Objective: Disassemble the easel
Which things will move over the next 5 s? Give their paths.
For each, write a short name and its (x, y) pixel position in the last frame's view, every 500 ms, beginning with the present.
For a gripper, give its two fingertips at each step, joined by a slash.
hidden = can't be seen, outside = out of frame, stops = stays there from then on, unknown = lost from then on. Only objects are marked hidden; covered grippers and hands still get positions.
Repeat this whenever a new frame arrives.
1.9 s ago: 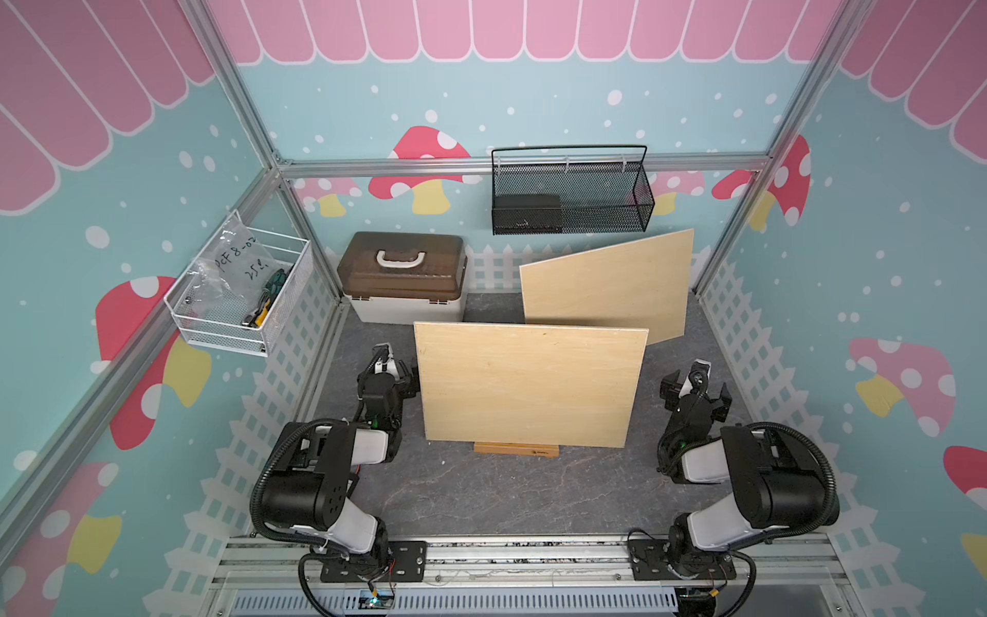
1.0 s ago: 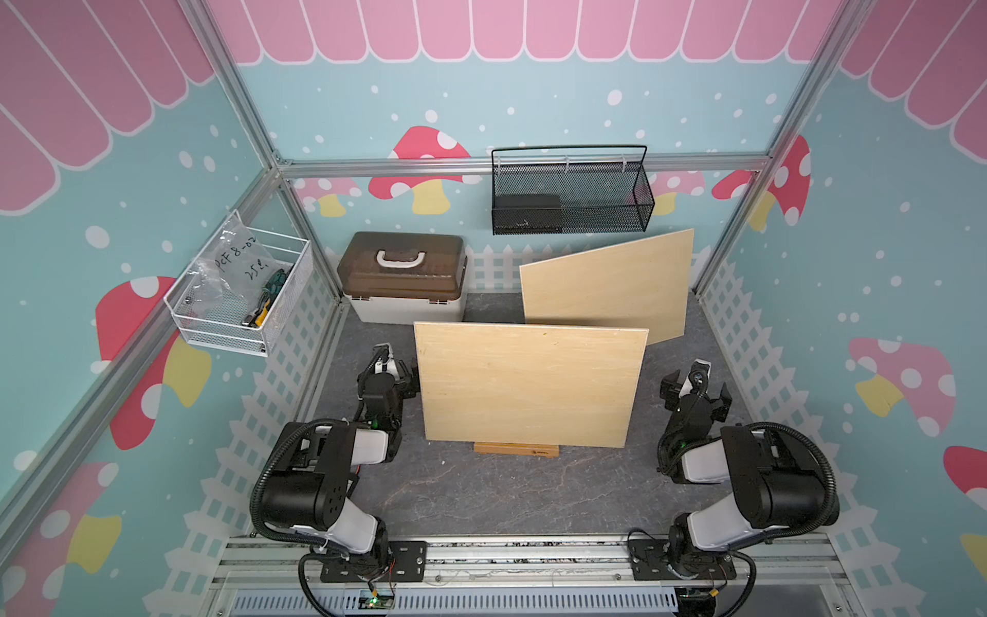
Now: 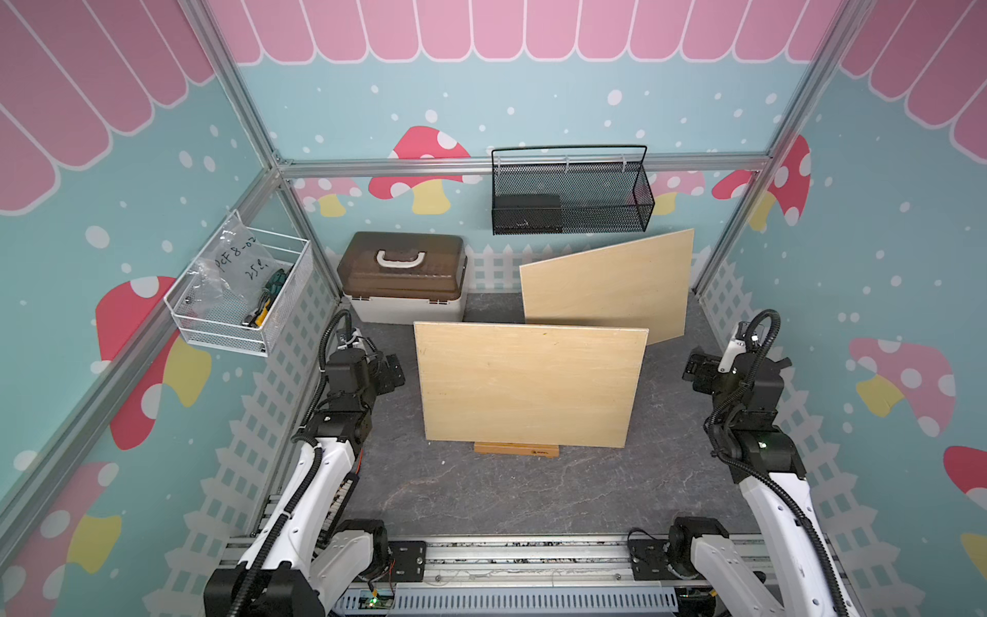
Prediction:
light plywood board: (527, 384) (527, 384) (527, 384) (524, 382) (520, 379) (519, 378) (520, 378) (520, 378) (520, 378) (515, 376) (495, 369)
small wooden easel: (517, 401) (517, 401) (517, 401) (515, 399) (514, 397) (514, 396) (514, 396) (514, 396) (514, 396) (510, 395) (492, 389)
robot's left gripper: (352, 368)/(393, 357) (362, 384)/(401, 372) (366, 390)/(404, 378) (367, 395)/(405, 382) (363, 399)/(402, 385) (364, 416)/(400, 399) (371, 419)/(407, 401) (369, 427)/(403, 407) stops
robot's right gripper: (698, 348)/(749, 359) (631, 383)/(671, 383) (588, 400)/(623, 396) (567, 406)/(601, 402) (557, 401)/(592, 397) (550, 406)/(584, 401) (546, 434)/(576, 430) (534, 440)/(561, 436) (530, 446)/(558, 441) (521, 451)/(549, 445) (503, 443)/(532, 436)

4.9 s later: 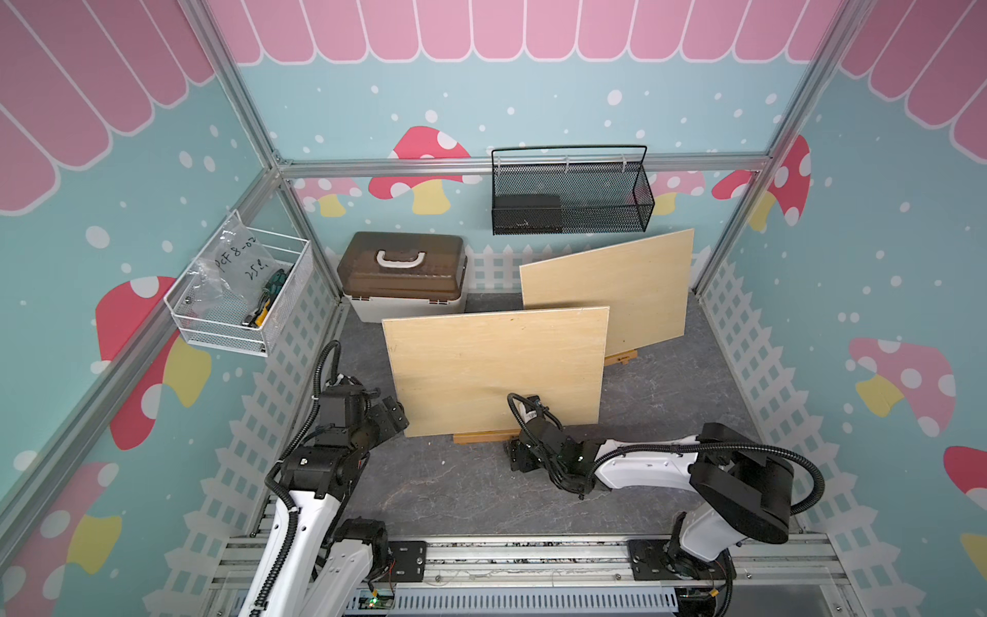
light plywood board: (498, 370) (486, 363) (478, 358) (477, 356) (477, 356) (477, 356) (477, 356) (477, 356) (479, 354) stops
small wooden easel: (493, 390) (485, 383) (479, 376) (478, 376) (478, 376) (478, 376) (478, 376) (478, 376) (480, 375) stops
robot's left gripper: (365, 427)/(400, 407) (364, 428)/(399, 407) (360, 425)/(398, 405) (363, 407)/(401, 392) (364, 397)/(401, 386) (370, 381)/(403, 380) (378, 362)/(401, 365) (390, 358)/(405, 362) (399, 359)/(408, 362) (412, 362)/(415, 364) (414, 365)/(416, 366)
robot's right gripper: (505, 446)/(533, 439) (499, 428)/(527, 422) (495, 420)/(524, 413) (519, 419)/(549, 410) (559, 409)/(588, 400) (561, 399)/(588, 388) (557, 410)/(581, 400) (554, 404)/(577, 399) (551, 394)/(573, 392) (552, 389)/(575, 389) (548, 375)/(566, 381)

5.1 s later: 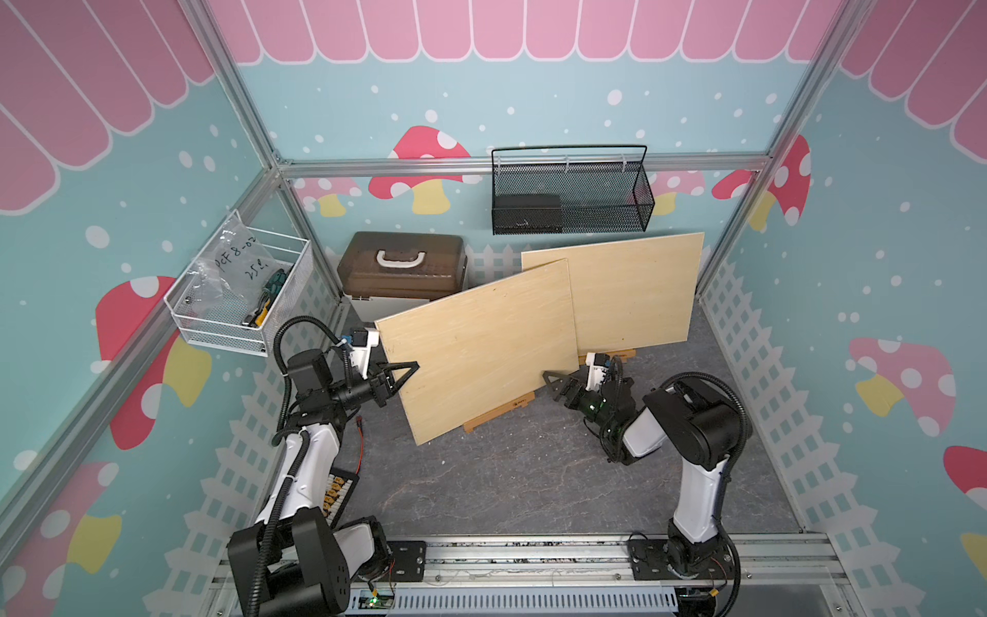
light plywood board: (484, 349) (484, 349) (483, 348) (483, 349) (485, 347) (493, 349) (504, 363) (514, 377) (517, 379) (520, 380) (537, 388)
robot's left gripper: (414, 365)/(416, 366) (415, 366)/(417, 367) (415, 366)/(417, 368) (415, 369)/(417, 370) (418, 371)/(420, 372) (431, 378)/(432, 379) (450, 397)/(451, 398) stops
robot's right gripper: (546, 373)/(563, 379) (540, 365)/(552, 373) (540, 361)/(550, 372) (540, 360)/(550, 372) (541, 357)/(551, 369) (556, 367)/(567, 379) (576, 382)/(587, 387) (596, 372)/(621, 375) (591, 340)/(617, 339) (578, 336)/(597, 331) (586, 349)/(606, 345)

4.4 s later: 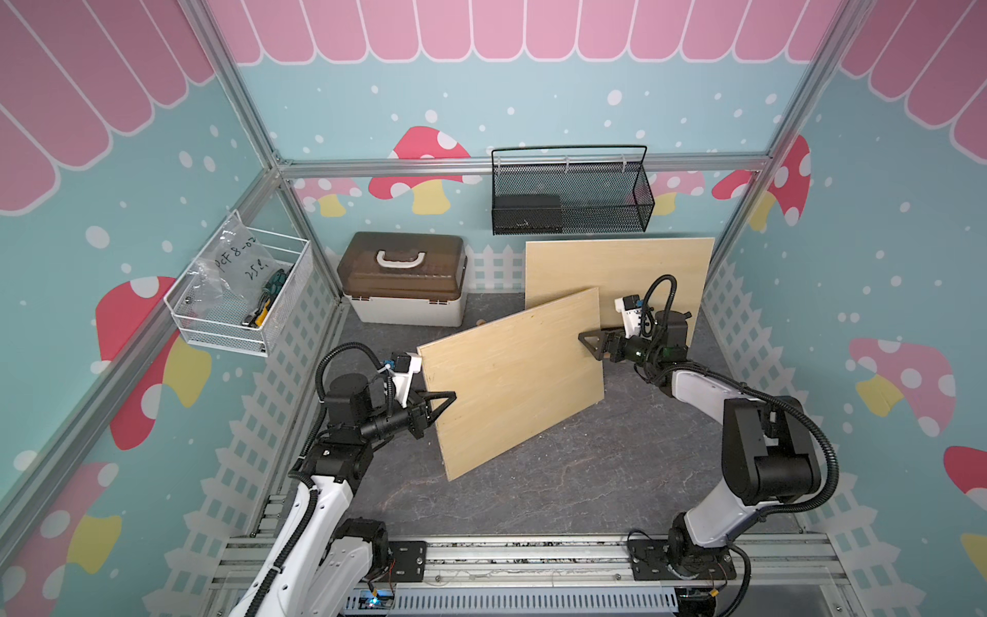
light plywood board: (517, 378) (534, 386) (551, 395) (569, 393) (568, 394) (568, 395) (571, 406) (581, 428) (596, 449) (612, 465) (634, 466)
robot's left gripper: (453, 395)/(454, 397) (455, 398)/(456, 399) (485, 401)/(486, 402) (501, 396)/(503, 398) (501, 397)/(502, 398) (500, 398)/(502, 398) (499, 402)/(501, 403) (508, 420)/(510, 420) (524, 434)/(527, 434) (537, 450)/(541, 449) (567, 455)/(571, 454)
robot's right gripper: (580, 335)/(601, 331) (582, 344)/(601, 340) (611, 362)/(639, 363) (620, 390)/(649, 395) (648, 364)/(679, 374) (634, 355)/(657, 362) (630, 364)/(652, 370) (643, 386)/(674, 399) (669, 378)/(708, 393) (646, 388)/(679, 401) (629, 403)/(658, 415)

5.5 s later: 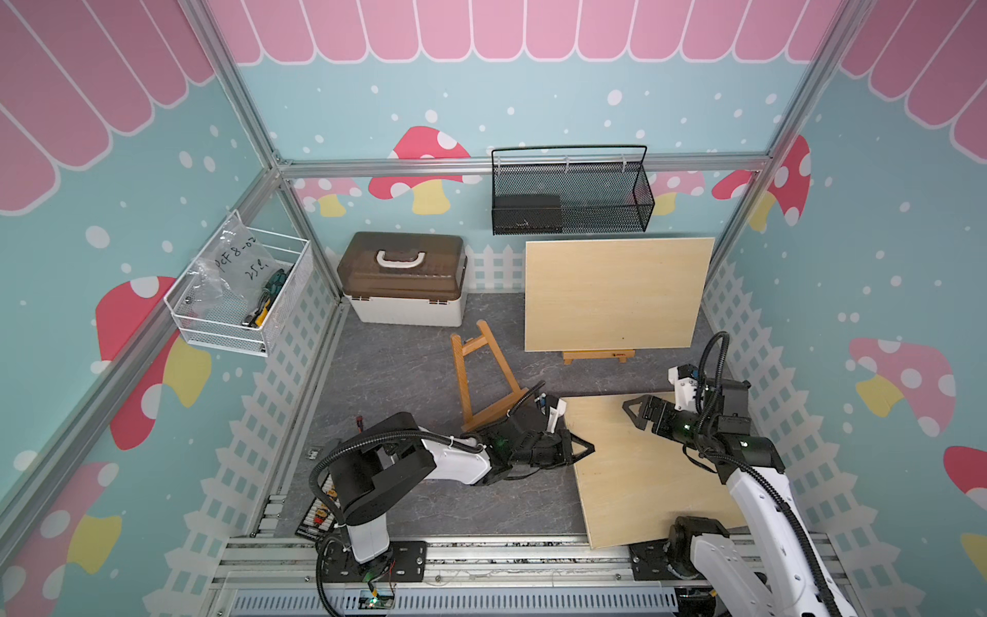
robot's left gripper: (587, 452)/(591, 450) (592, 445)/(596, 443) (575, 448)/(584, 446) (571, 443)/(586, 441) (560, 435)/(591, 434) (534, 426)/(568, 430) (451, 421)/(486, 418) (428, 423)/(462, 416) stops
robot's right gripper: (624, 405)/(654, 416) (624, 403)/(653, 414) (624, 402)/(652, 414) (624, 400)/(653, 412) (624, 399)/(653, 412) (614, 389)/(647, 397) (557, 386)/(592, 378) (523, 386)/(554, 366) (508, 388)/(532, 366) (501, 381)/(521, 362) (496, 376)/(511, 361)

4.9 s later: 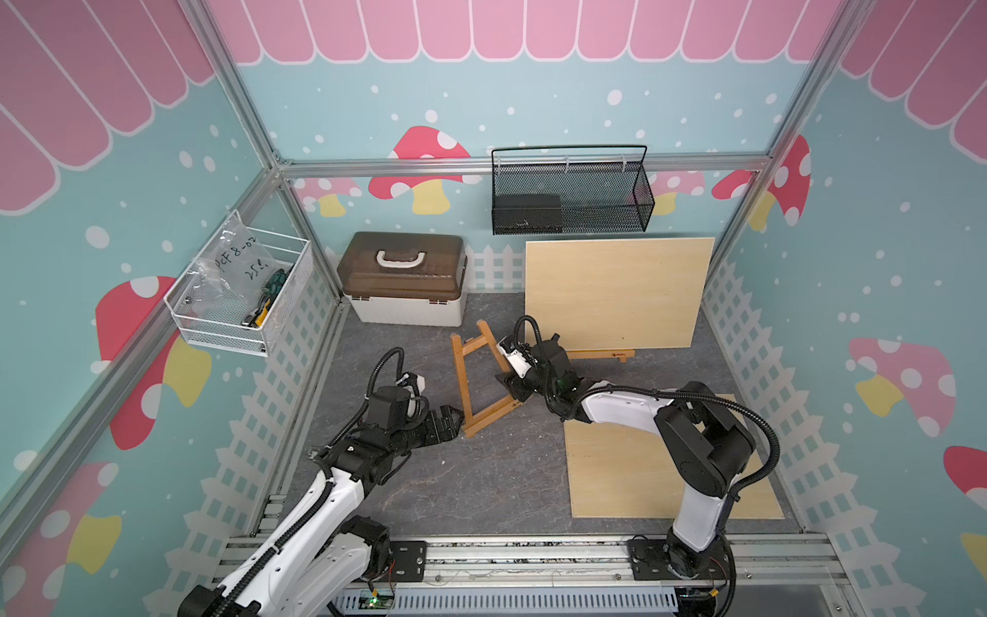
small wooden easel: (487, 379) (487, 379) (487, 379) (490, 379) (495, 376) (504, 380) (508, 387) (501, 392) (500, 393) (505, 398) (514, 407)
robot's left gripper: (430, 422)/(463, 415) (430, 422)/(462, 414) (429, 422)/(462, 414) (427, 420)/(459, 413) (418, 416)/(449, 405) (430, 401)/(450, 393) (449, 379)/(457, 377) (454, 371)/(461, 369) (486, 383)/(491, 382) (503, 421)/(508, 421) (498, 428)/(507, 426)
robot's right gripper: (496, 376)/(512, 361) (497, 374)/(506, 364) (499, 371)/(505, 365) (500, 370)/(505, 365) (507, 366)/(512, 361) (520, 368)/(526, 362) (520, 376)/(526, 370) (514, 381)/(520, 375) (512, 377)/(518, 371) (521, 404)/(527, 399) (532, 406)/(539, 401)

